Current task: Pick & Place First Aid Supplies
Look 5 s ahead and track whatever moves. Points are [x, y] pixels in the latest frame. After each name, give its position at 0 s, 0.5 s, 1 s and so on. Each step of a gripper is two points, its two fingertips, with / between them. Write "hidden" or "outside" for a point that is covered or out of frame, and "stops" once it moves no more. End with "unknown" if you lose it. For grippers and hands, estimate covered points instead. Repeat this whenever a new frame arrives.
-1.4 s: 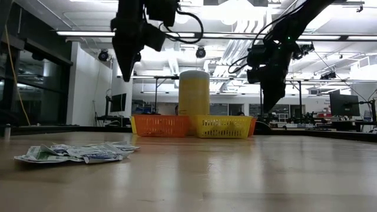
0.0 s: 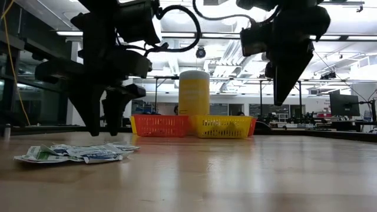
tan wrapped adhesive bandage: [110, 145] [113, 143] [117, 141] [124, 132] [149, 96] [173, 60] [193, 30] [200, 19] [204, 27] [208, 34] [227, 59]
white and blue packet: [120, 147] [124, 147] [128, 147] [135, 147] [156, 147] [177, 147] [193, 147] stops
robot's left gripper: [114, 135]/[98, 135] [118, 148]/[99, 150] [105, 158]/[102, 159] [131, 136]/[131, 136] [172, 76]/[172, 76] [180, 43]/[180, 43] [185, 26]/[185, 26] [192, 18]/[192, 18] [193, 17]/[193, 17] [193, 15]/[197, 14] [177, 2]/outside
robot's right gripper: [280, 102]/[278, 105] [279, 99]/[279, 102] [275, 99]/[275, 101] [266, 95]/[267, 98] [235, 79]/[236, 83] [206, 58]/[211, 66] [197, 35]/[204, 48] [195, 31]/[200, 41] [199, 33]/[200, 34] [203, 41]/[203, 41] [237, 74]/[237, 74]

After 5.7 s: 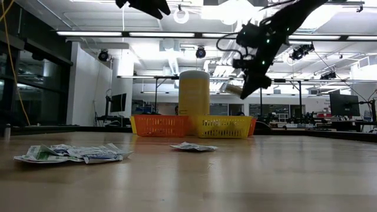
white and blue packet: [193, 147] [193, 147] [193, 147] [193, 147] [193, 147] [193, 147] [193, 147] [193, 147] [192, 146] [190, 146] [196, 137]
robot's left gripper: [162, 18]/[169, 13] [161, 19]/[168, 14] [159, 20]/[167, 15] [157, 23]/[164, 19] [152, 43]/[157, 38] [144, 56]/[150, 51] [130, 55]/[135, 51] [116, 58]/[118, 47] [103, 61]/[105, 50] [101, 65]/[102, 55] [99, 67]/[100, 57]
robot's right gripper: [242, 97]/[242, 97] [238, 114]/[238, 114] [238, 112]/[238, 109] [244, 90]/[245, 89] [246, 62]/[246, 64] [245, 44]/[239, 48] [234, 79]/[218, 81] [206, 106]/[192, 103] [196, 137]/[194, 137] [199, 159]/[198, 154] [203, 150]/[203, 149]

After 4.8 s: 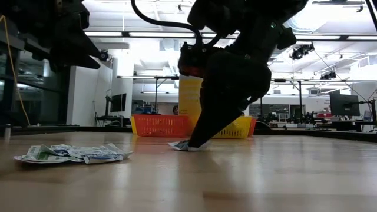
white and blue packet: [189, 145] [206, 124] [223, 103] [227, 105] [229, 112] hidden hidden hidden hidden hidden hidden
robot's left gripper: [100, 66]/[101, 55] [99, 67]/[100, 57] [100, 67]/[101, 56] [100, 67]/[103, 56] [101, 67]/[104, 56] [99, 68]/[102, 57] [95, 73]/[97, 62] [88, 60]/[87, 47] [78, 66]/[75, 52] [77, 65]/[74, 51] [76, 66]/[72, 51]
robot's right gripper: [201, 158]/[201, 156] [216, 124]/[217, 125] [226, 98]/[227, 98] [229, 104]/[229, 104] [227, 109]/[229, 110] [228, 106]/[233, 110] [228, 75]/[230, 81] [214, 42]/[215, 52] [193, 29]/[192, 43] [139, 65]/[143, 78] [100, 117]/[110, 122]

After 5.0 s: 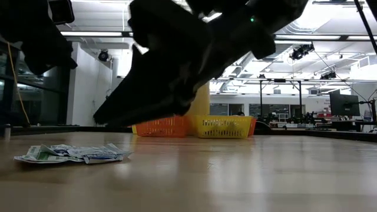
white and blue packet: [100, 154] [100, 154] [102, 152] [102, 149] [102, 147] [103, 130] [115, 109] [130, 89] [148, 71] [153, 73] [152, 73]
robot's left gripper: [76, 66]/[72, 51] [75, 66]/[71, 51] [75, 66]/[71, 51] [75, 66]/[71, 51] [75, 67]/[71, 52] [75, 67]/[71, 52] [74, 66]/[70, 52] [75, 66]/[71, 52] [77, 66]/[74, 51] [91, 63]/[92, 50] [99, 58]/[103, 47]
robot's right gripper: [100, 117]/[110, 122] [107, 149]/[117, 149] [111, 162]/[116, 161] [121, 179]/[121, 179] [112, 152]/[112, 152] [110, 124]/[110, 124] [112, 103]/[112, 103] [142, 94]/[142, 94] [152, 65]/[152, 65] [154, 68]/[154, 68] [154, 63]/[154, 63]

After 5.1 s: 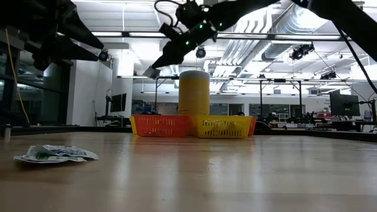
white and blue packet: [151, 73] [145, 92] hidden hidden hidden hidden hidden hidden hidden hidden hidden
robot's left gripper: [99, 58]/[104, 46] [100, 56]/[105, 45] [100, 56]/[105, 45] [99, 58]/[104, 46] [97, 61]/[101, 48] [95, 62]/[99, 49] [74, 67]/[73, 51] [45, 60]/[45, 33] [56, 100]/[62, 73] [50, 120]/[61, 96] [47, 121]/[58, 97]
robot's right gripper: [153, 64]/[153, 64] [146, 81]/[146, 81] [150, 94]/[150, 94] [152, 97]/[152, 91] [139, 73]/[142, 66] [134, 58]/[136, 50] [147, 50]/[150, 48] [171, 50]/[174, 55] [188, 98]/[189, 99] [164, 68]/[167, 76] [118, 86]/[118, 86]

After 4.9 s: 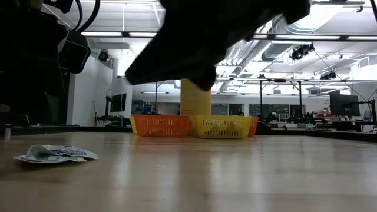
white and blue packet: [67, 153] [67, 153] [67, 153] [63, 152] [60, 152] [58, 152] [58, 152] [58, 150] [60, 150] [62, 146] [91, 107]
white and green packet: [48, 155] [48, 155] [48, 155] [45, 155] [42, 155] [40, 155] [43, 156] [49, 157] [51, 157] [48, 159] [48, 158]
robot's left gripper: [48, 121]/[58, 97] [45, 124]/[57, 101] [43, 128]/[56, 107] [42, 129]/[55, 107] [41, 129]/[55, 107] [33, 136]/[51, 116] [25, 155]/[45, 137] [35, 161]/[55, 140] [42, 155]/[43, 154] [39, 152]/[39, 152] [88, 92]/[88, 92]
robot's right gripper: [131, 78]/[131, 78] [103, 107]/[103, 107] [92, 140]/[92, 140] [90, 133]/[90, 133] [87, 167]/[87, 167] [85, 165]/[85, 165] [87, 165]/[87, 165] [88, 168]/[88, 168] [88, 169]/[88, 169] [107, 133]/[107, 133] [181, 70]/[181, 70]

